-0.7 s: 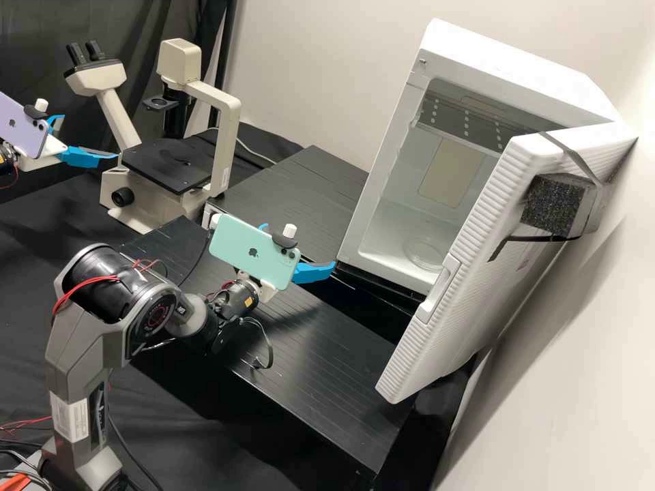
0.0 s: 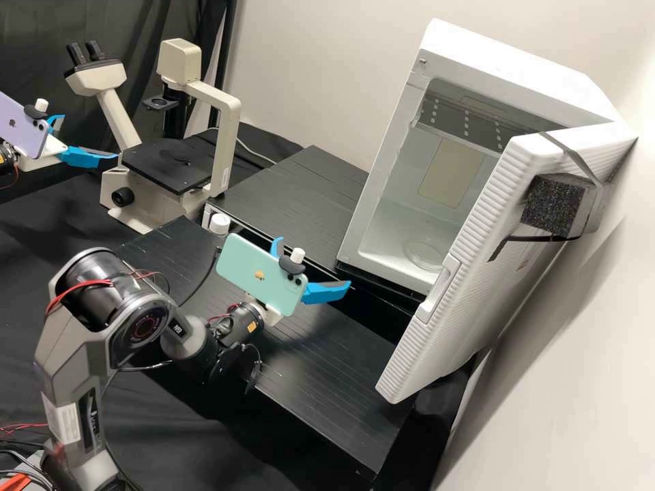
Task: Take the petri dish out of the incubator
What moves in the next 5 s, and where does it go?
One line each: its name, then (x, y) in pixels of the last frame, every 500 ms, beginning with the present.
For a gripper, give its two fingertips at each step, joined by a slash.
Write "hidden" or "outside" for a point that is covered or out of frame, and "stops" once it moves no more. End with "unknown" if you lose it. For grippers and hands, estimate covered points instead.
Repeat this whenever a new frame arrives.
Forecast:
right gripper: (283, 237)/(350, 282) (328, 236)/(391, 281) (373, 234)/(433, 281) (398, 231)/(455, 276) (407, 228)/(461, 270) (411, 227)/(463, 268) (413, 229)/(461, 266) (415, 233)/(458, 263) (416, 236)/(454, 262) stops

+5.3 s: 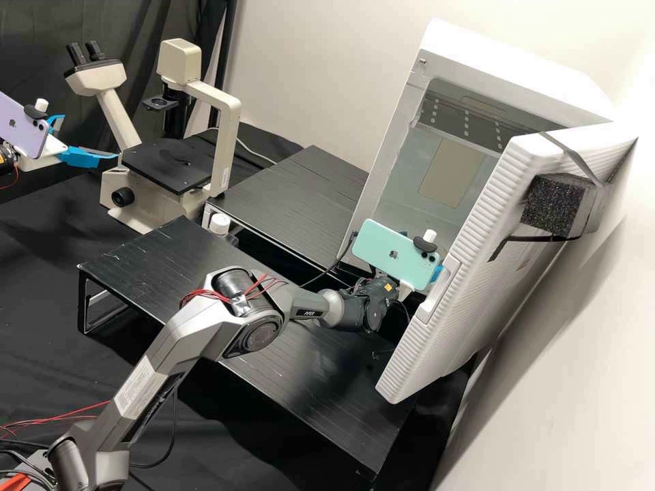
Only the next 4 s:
clear petri dish: hidden hidden (384, 277) (306, 294) (270, 303) stops
right gripper: (417, 239)/(451, 261) (407, 251)/(446, 278) (364, 257)/(412, 291) (285, 271)/(337, 302) (246, 281)/(299, 310) (239, 280)/(298, 310) (231, 279)/(298, 312) (222, 275)/(299, 313) (226, 266)/(304, 304)

